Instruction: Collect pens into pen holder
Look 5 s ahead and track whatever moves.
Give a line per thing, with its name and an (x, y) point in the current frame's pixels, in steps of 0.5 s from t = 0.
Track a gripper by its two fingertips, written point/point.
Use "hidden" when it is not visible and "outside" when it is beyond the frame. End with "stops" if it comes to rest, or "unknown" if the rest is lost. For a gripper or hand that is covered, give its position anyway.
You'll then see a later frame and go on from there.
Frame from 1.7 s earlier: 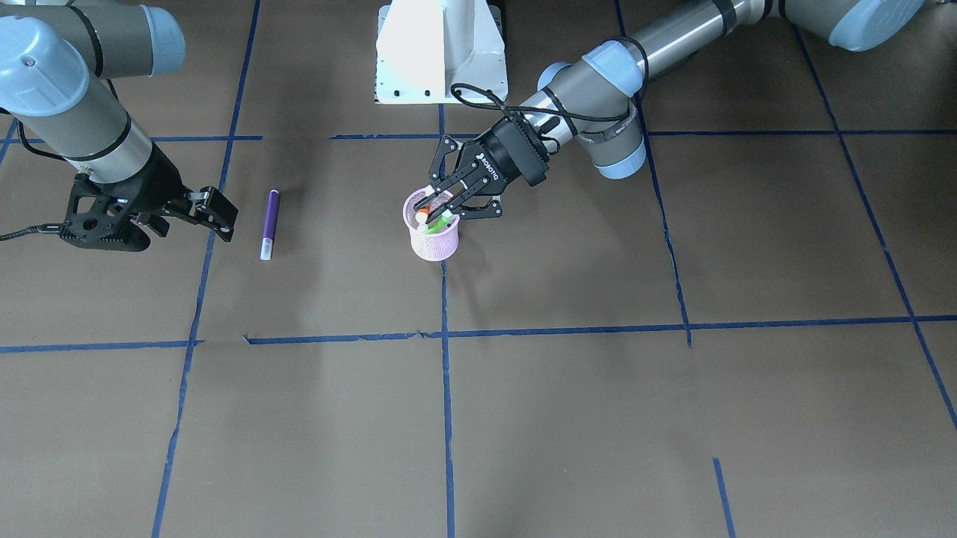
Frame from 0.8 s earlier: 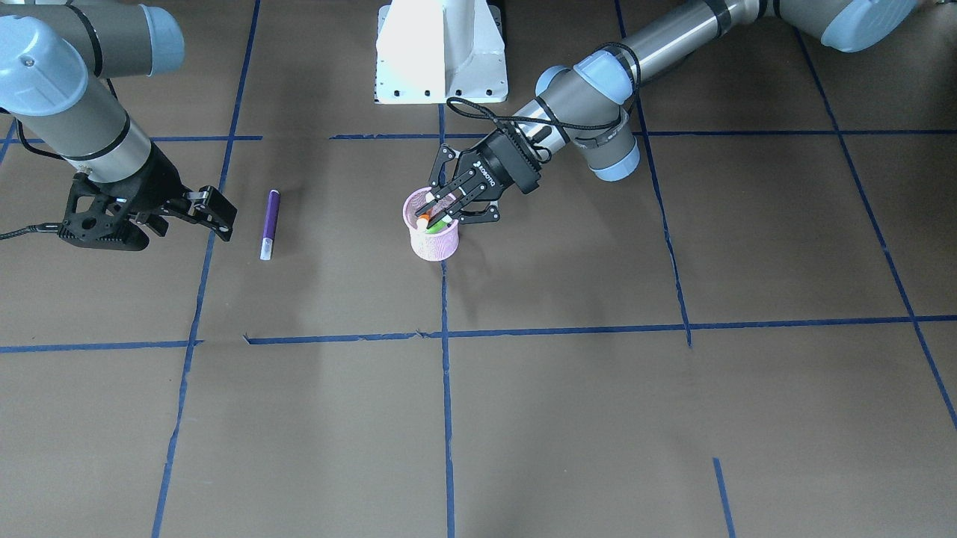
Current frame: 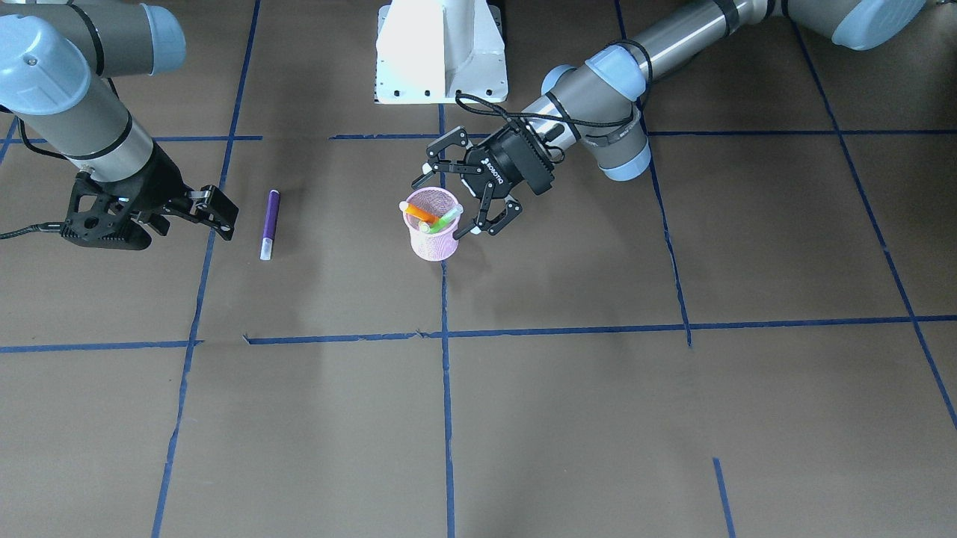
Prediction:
purple pen: (269, 224) (269, 224) (269, 224) (269, 224) (269, 224) (269, 224) (269, 224) (269, 224) (269, 224) (278, 220) (291, 213)
robot's left gripper: (452, 236)/(415, 190) (508, 261)/(466, 218) (597, 268)/(548, 236) (642, 261)/(593, 228) (660, 261)/(612, 228) (664, 261)/(616, 229) stops
robot's right gripper: (228, 236)/(168, 232) (251, 231)/(193, 225) (279, 233)/(223, 229) (290, 247)/(237, 246) (287, 250)/(235, 249) (290, 246)/(241, 246) (288, 245)/(248, 245) (284, 246)/(250, 245) (279, 247)/(255, 246) (275, 245)/(266, 245) (287, 236)/(278, 237)

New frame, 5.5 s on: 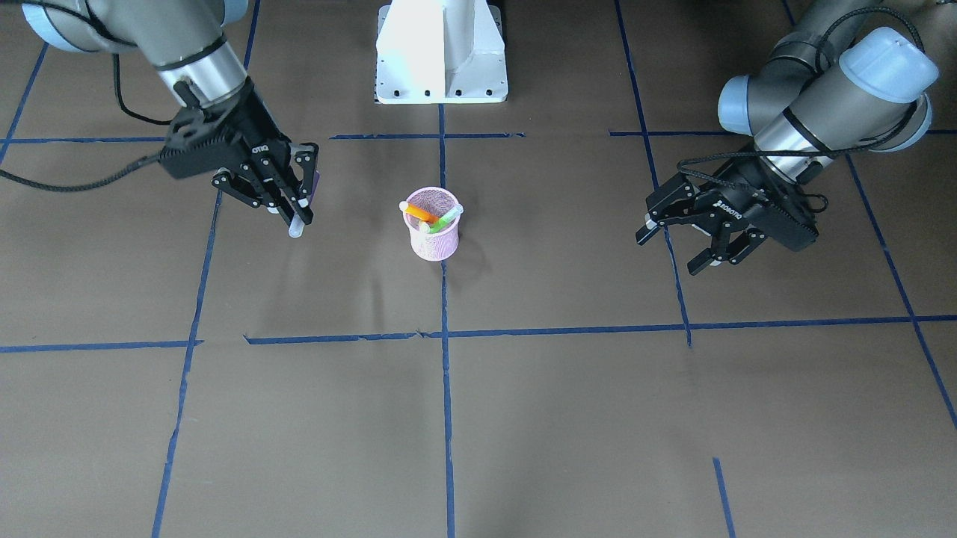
purple pen: (305, 206) (344, 190) (383, 174) (412, 165) (419, 171) (426, 178) (428, 181) (430, 184) (434, 190) (439, 198) (438, 207)
robot's left gripper: (688, 270)/(641, 242) (734, 278)/(684, 257) (827, 285)/(770, 267) (878, 283)/(817, 264) (883, 281)/(823, 263) stops
robot's right gripper: (310, 222)/(299, 226) (343, 211)/(331, 216) (395, 186)/(383, 191) (427, 180)/(416, 184) (435, 187)/(423, 191) (439, 194)/(428, 198) (440, 195)/(430, 199) (441, 198)/(431, 202) (441, 203)/(431, 207) (452, 214)/(442, 217) (465, 205)/(432, 218)

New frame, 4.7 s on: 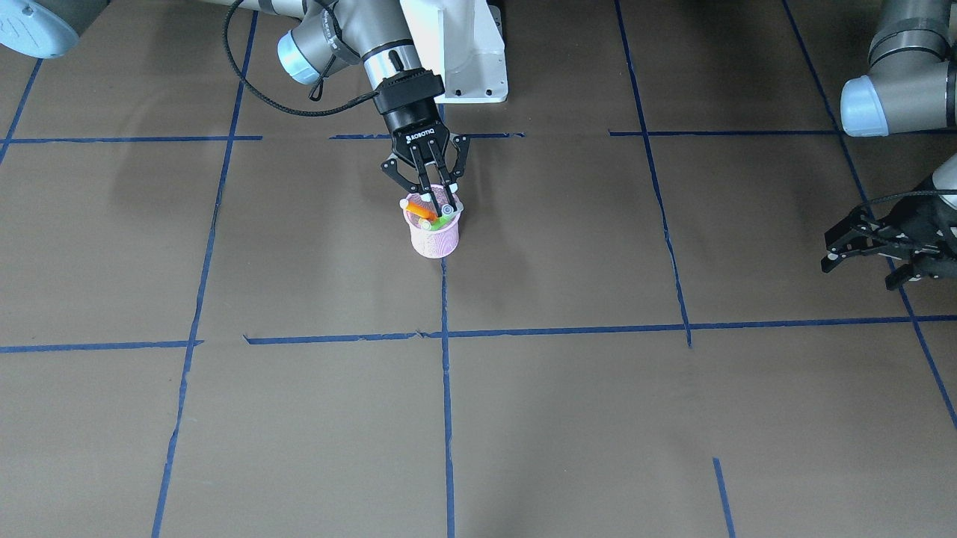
purple pen: (441, 200) (436, 211) (432, 218) stops
robot's left gripper: (885, 283)/(825, 267) (884, 284)/(824, 267) (888, 283)/(828, 267) (925, 279)/(862, 264) outside/(935, 251) outside outside stops
robot's right gripper: (456, 213)/(441, 219) (473, 194)/(426, 214) (462, 181)/(405, 212) (339, 213)/(275, 240) (138, 250)/(61, 261) outside outside outside outside stops

